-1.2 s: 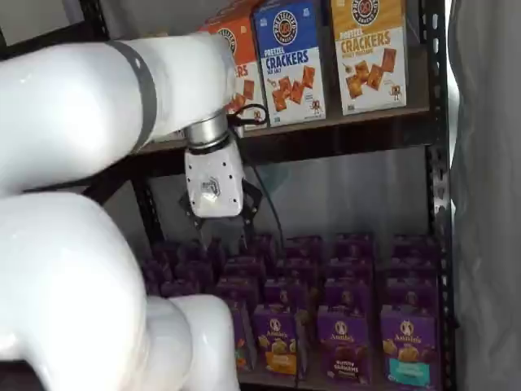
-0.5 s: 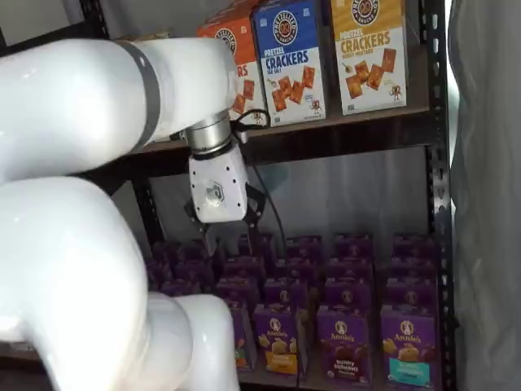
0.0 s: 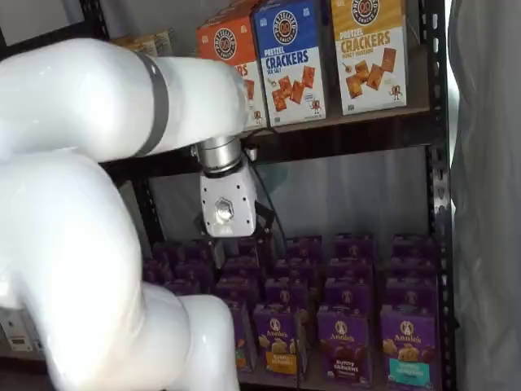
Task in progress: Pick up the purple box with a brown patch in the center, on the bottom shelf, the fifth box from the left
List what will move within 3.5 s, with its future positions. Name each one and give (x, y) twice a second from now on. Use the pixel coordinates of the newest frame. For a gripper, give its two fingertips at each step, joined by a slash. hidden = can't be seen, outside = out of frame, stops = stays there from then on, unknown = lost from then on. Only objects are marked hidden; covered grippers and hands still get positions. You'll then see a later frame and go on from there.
gripper: (222, 260)/(261, 260) (237, 271)/(274, 271) (253, 281)/(290, 280) (266, 297)/(301, 296) (277, 319)/(312, 318) (285, 328)/(318, 328) (292, 333)/(325, 333) (301, 326)/(332, 325)

